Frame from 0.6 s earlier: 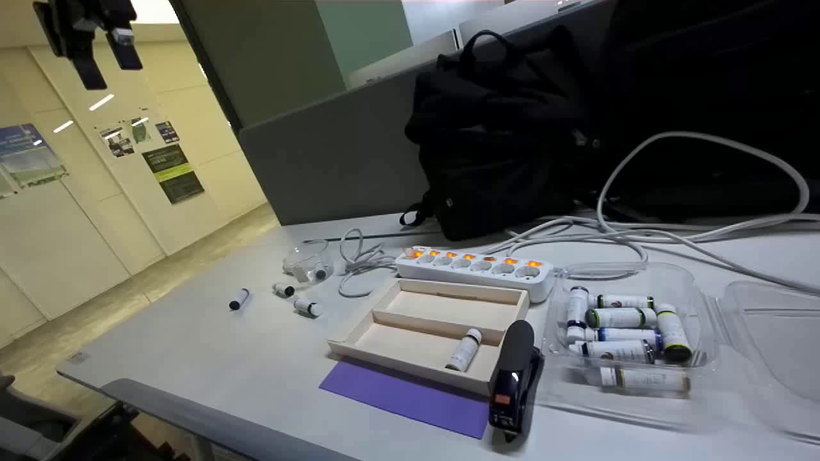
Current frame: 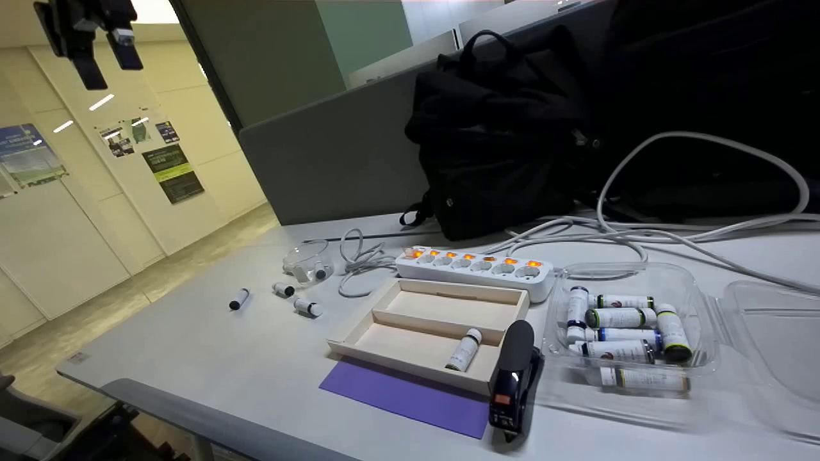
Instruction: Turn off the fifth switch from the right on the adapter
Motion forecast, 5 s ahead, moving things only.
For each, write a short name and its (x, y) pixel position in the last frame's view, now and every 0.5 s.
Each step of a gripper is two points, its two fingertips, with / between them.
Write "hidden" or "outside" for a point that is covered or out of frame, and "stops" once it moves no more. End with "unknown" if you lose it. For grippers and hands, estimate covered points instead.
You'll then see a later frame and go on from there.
black robot gripper: (97, 87)/(132, 68) (218, 90)/(260, 75) (340, 92)/(388, 82) (351, 98)/(399, 88) (396, 140)/(428, 125) (430, 214)/(437, 204) (440, 228)/(445, 225) (449, 237)/(453, 236) (451, 244)/(455, 242) (450, 253)/(454, 252) (449, 255)/(452, 254)

